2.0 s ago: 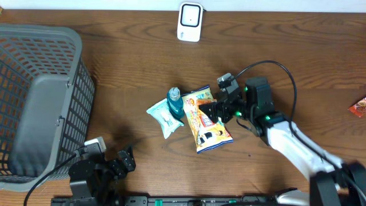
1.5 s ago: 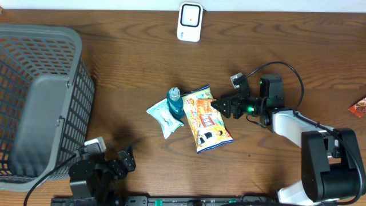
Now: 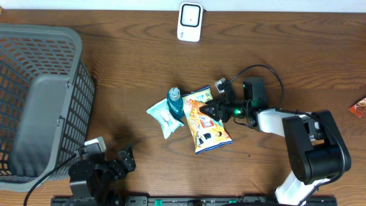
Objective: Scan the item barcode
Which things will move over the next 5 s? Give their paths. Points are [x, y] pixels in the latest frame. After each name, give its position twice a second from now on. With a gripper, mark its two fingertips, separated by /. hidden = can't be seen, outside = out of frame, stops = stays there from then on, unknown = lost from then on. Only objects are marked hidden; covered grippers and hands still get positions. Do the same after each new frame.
small orange packet: [201, 109] [209, 96] [213, 89] [211, 91] [209, 81] [204, 51] [192, 14] [188, 4] hidden hidden hidden
robot's right gripper: [203, 108]/[208, 104] [210, 97]/[210, 97] [223, 84]/[223, 84] [225, 83]/[225, 83] [219, 83]/[219, 83] [212, 45]/[212, 45] [200, 10]/[200, 10] outside [193, 3]/[193, 3] [199, 6]/[199, 6] [282, 25]/[282, 25]

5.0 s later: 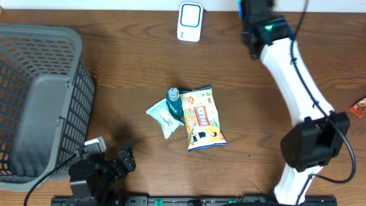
robot's right gripper: [282, 25]/[282, 25] [351, 77]/[351, 77] outside outside [360, 42]/outside [229, 41]/[250, 48] [178, 83]/[199, 76] [186, 99]/[208, 85] [168, 99]/[192, 82] [164, 96]/[189, 83] [172, 95]/[181, 90]

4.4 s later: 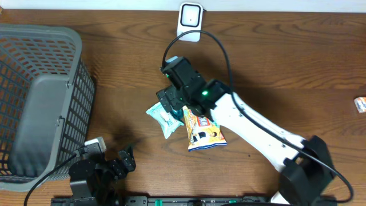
yellow snack bag: [202, 119] [202, 119] [204, 119] [214, 123] [217, 125] stops
teal mouthwash bottle: [174, 104] [174, 104] hidden hidden [202, 101] stops
robot's right gripper: [164, 94]/[190, 81] [170, 96]/[182, 90] [182, 87]/[190, 87] [207, 88]/[216, 95] [199, 78]/[217, 94] [184, 83]/[215, 77] [209, 100]/[225, 78] [224, 88]/[228, 61] [222, 89]/[219, 61] [218, 99]/[212, 74] [212, 102]/[203, 77]

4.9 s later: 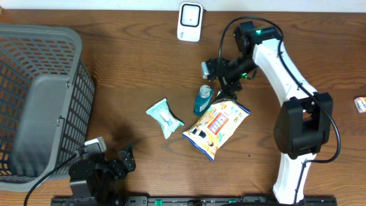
teal mouthwash bottle: [202, 101] [202, 101] [200, 101] [196, 95] [192, 90] [189, 82] [184, 72] [179, 72] [174, 72] [171, 75] [171, 77]
robot's right gripper: [214, 102]/[205, 77] [208, 107]/[198, 83] [204, 106]/[197, 89] [202, 103]/[199, 96] [194, 93]/[194, 83] [192, 86]/[192, 79] [180, 74]/[182, 67] [175, 72]/[176, 65] [173, 75]/[175, 68] [172, 80]/[176, 66] [175, 87]/[184, 66]

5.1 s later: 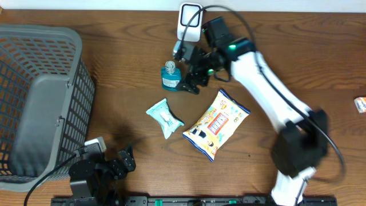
teal mouthwash bottle: [171, 77] [171, 77] [171, 77] [171, 77] [170, 76] [173, 77] [184, 81] [189, 93] [193, 106] [197, 113] [200, 100]
robot's right gripper: [179, 86]/[189, 63] [178, 69]/[193, 43] [166, 79]/[178, 54] [158, 76]/[169, 51] [155, 76]/[163, 56] [160, 71]/[163, 65] [177, 69]/[180, 66] [185, 88]/[188, 85] [183, 106]/[187, 102] [186, 107]/[190, 103] [189, 95]/[195, 90]

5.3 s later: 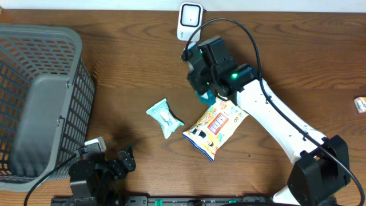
teal mouthwash bottle: [201, 85] [201, 47] [200, 19] [194, 13] [193, 17] [229, 32] [288, 61] [333, 87] [351, 96] stops
robot's right gripper: [192, 75]/[198, 70] [197, 41]/[203, 36] [191, 1]/outside [185, 2]/outside [182, 2]/outside [231, 17]/[234, 12] [285, 50]/[291, 46] [346, 73]/[358, 73] [340, 60]/outside [291, 35]/[313, 61] [208, 86]/[234, 99]

